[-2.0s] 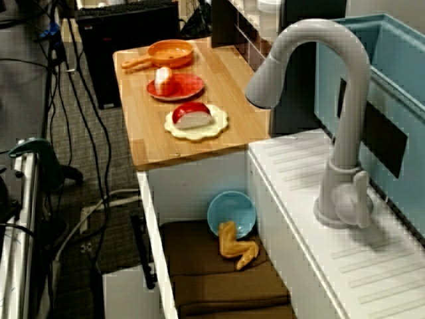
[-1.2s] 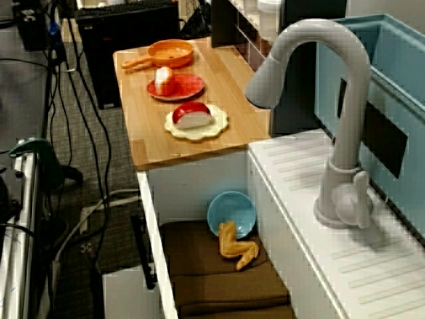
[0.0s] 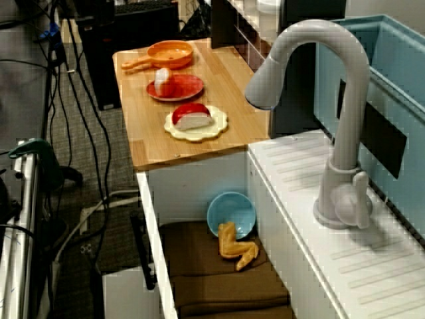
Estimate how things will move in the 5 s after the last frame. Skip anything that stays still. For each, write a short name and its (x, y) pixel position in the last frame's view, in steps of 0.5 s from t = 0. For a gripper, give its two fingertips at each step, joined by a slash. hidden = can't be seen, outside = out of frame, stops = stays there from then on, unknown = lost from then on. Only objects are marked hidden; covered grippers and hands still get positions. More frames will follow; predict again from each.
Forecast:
black robot gripper: (89, 43)/(112, 38) (101, 38)/(133, 34) (114, 37)/(149, 33) (124, 45)/(158, 40) (128, 49)/(162, 44) (132, 50)/(166, 45) (133, 50)/(167, 45) (134, 49)/(168, 44) (139, 47)/(172, 41) (144, 54)/(176, 48) (150, 63)/(182, 57)

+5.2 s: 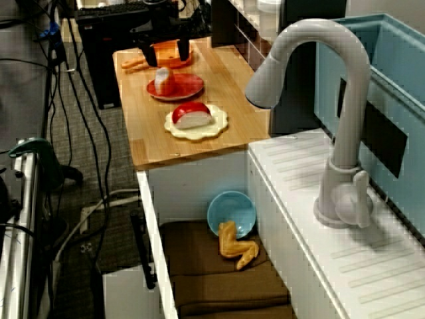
orange and white salmon sushi: (165, 82) (165, 82) (165, 82) (165, 82) (167, 76) (169, 63) (171, 55) (173, 60) (174, 65) (172, 68) (172, 76)
black robot gripper: (153, 66)/(184, 60) (151, 75)/(183, 71) (150, 81)/(182, 78) (152, 81)/(181, 78) (155, 76)/(178, 73) (156, 62)/(180, 59) (158, 53)/(182, 50) (161, 57)/(184, 55) (163, 62)/(185, 60) (161, 64)/(183, 63) (162, 71)/(183, 71)

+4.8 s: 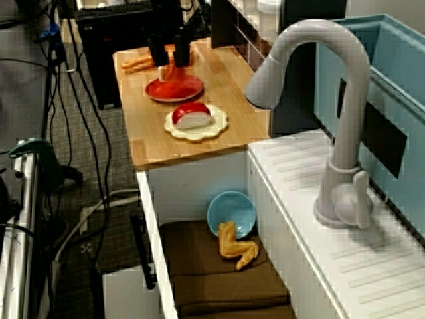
orange and white salmon sushi: (171, 70) (174, 84) stops
black robot gripper: (161, 66)/(182, 66) (163, 79)/(184, 78) (162, 78)/(186, 77) (159, 72)/(186, 72) (153, 56)/(179, 58) (152, 62)/(178, 66) (153, 63)/(179, 67) (158, 64)/(182, 71) (163, 65)/(185, 74) (166, 71)/(186, 83) (168, 80)/(186, 94)

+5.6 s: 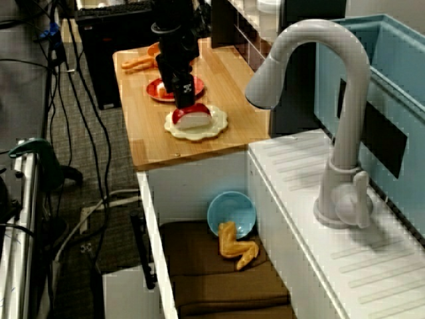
red and white tuna sushi: (192, 116) (192, 116) (192, 115) (193, 115) (193, 114) (193, 114) (193, 114) (192, 111) (190, 104) (188, 90) (185, 75)
black robot gripper: (169, 92)/(185, 108) (170, 92)/(187, 108) (172, 94)/(189, 109) (175, 95)/(192, 109) (177, 97)/(195, 110) (180, 99)/(198, 113) (183, 101)/(201, 116) (180, 105)/(198, 121) (181, 99)/(197, 115) (180, 86)/(196, 100) (177, 71)/(194, 84)

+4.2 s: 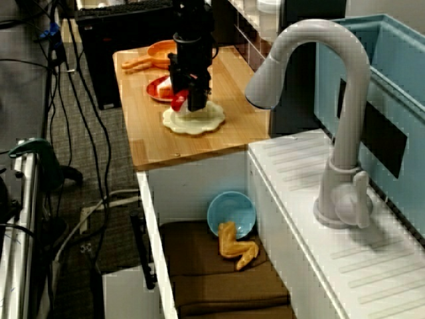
red and white tuna sushi: (189, 100) (188, 84) (184, 69) (180, 59) (173, 55) (168, 57) (165, 63) (165, 73) stops
black robot gripper: (181, 96)/(196, 111) (180, 79)/(196, 93) (175, 66)/(192, 78) (172, 56)/(190, 68) (165, 52)/(182, 64) (160, 54)/(176, 66) (157, 59)/(171, 72) (154, 62)/(172, 74) (156, 58)/(175, 67) (162, 58)/(181, 67) (167, 57)/(188, 67)

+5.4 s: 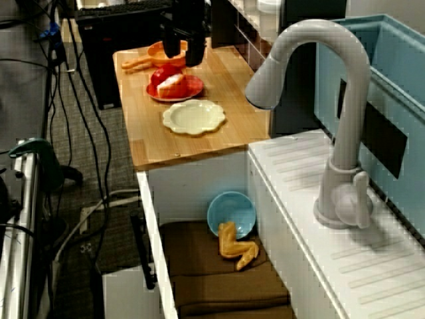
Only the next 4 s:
black robot gripper: (171, 57)/(193, 66) (177, 57)/(198, 69) (178, 61)/(197, 74) (175, 71)/(193, 86) (170, 87)/(188, 105) (170, 92)/(188, 110) (171, 92)/(190, 110) (173, 98)/(187, 113) (175, 102)/(185, 114)

